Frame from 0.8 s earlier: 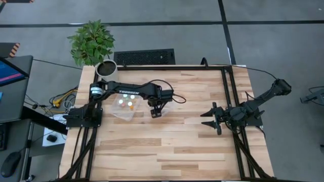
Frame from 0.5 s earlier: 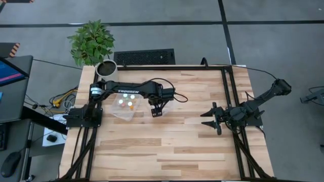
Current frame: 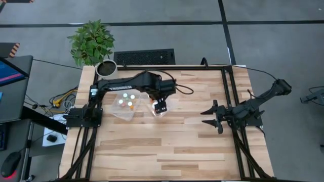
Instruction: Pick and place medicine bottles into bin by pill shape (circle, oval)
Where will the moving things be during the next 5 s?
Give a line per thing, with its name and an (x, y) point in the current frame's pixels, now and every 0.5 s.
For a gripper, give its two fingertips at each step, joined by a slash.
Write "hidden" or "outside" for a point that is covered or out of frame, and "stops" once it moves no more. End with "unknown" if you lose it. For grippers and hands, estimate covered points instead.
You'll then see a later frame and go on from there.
left gripper: (165, 98)/(152, 102) (149, 92)/(144, 101) (132, 86)/(136, 100) (129, 98)/(131, 108) (127, 106)/(126, 116) (127, 113)/(123, 123) (127, 117)/(122, 128) stops
right gripper: (200, 114)/(201, 121) (207, 103)/(207, 111) (214, 93)/(213, 100) (213, 95)/(213, 102) (209, 107)/(212, 115) (206, 117)/(210, 124) stops

